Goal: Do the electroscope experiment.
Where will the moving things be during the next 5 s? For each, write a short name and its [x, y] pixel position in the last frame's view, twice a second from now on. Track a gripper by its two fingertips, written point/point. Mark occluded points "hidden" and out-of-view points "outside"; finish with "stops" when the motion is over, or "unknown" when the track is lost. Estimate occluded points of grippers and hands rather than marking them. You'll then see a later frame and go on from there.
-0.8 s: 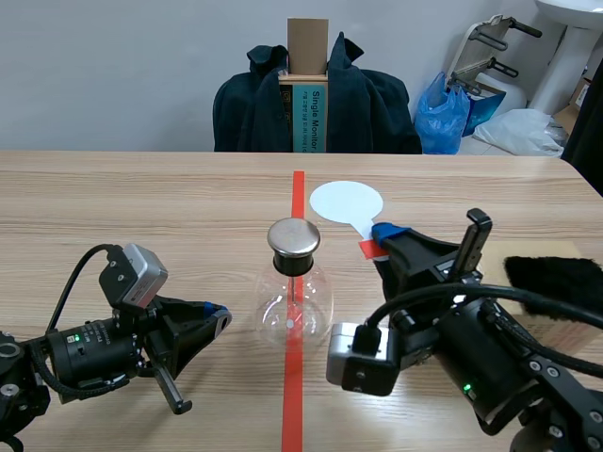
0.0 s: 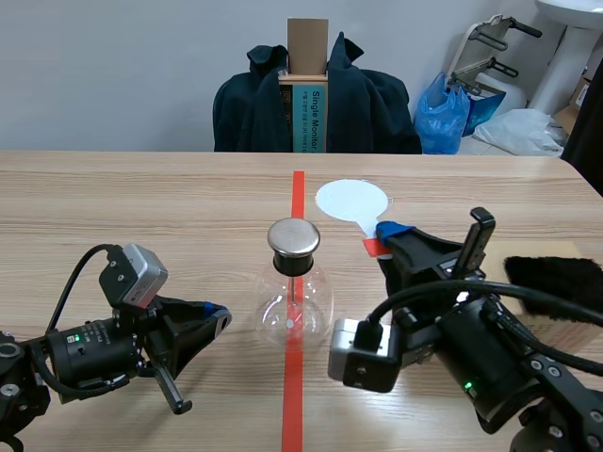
white round paddle with red tape on handle: [356, 209] [365, 207] [373, 204] [379, 203] [376, 204] [318, 226] [320, 224] [356, 217] [443, 261] [496, 270] [493, 278]
robot's left gripper: [225, 315]/[225, 315] [225, 315]/[225, 315] [225, 315]/[225, 315] [225, 315]/[225, 315] [225, 315]/[225, 315] [225, 315]/[225, 315] [225, 315]/[225, 315] [225, 315]/[225, 315] [215, 318]/[215, 318] [125, 301]/[136, 337] [75, 273]/[103, 380]
robot's right gripper: [383, 231]/[383, 230] [344, 249]/[344, 248] [352, 245]/[352, 243] [413, 222]/[414, 221] [400, 226]/[400, 225] [347, 248]/[347, 247] [337, 254]/[338, 253] [383, 241]/[384, 240] [469, 288]/[470, 287] [538, 300]/[538, 299] [513, 300]/[513, 299]

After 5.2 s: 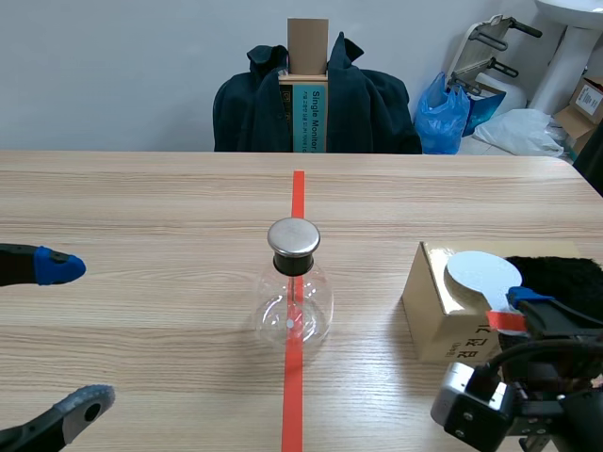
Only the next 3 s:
white round paddle with red tape on handle: [487, 282] [483, 302] stops
robot's right gripper: [509, 309]/[518, 292] [502, 361]/[538, 292] outside [599, 285]/outside [499, 140]/outside [458, 165]/[576, 101] [440, 186]/[555, 122]

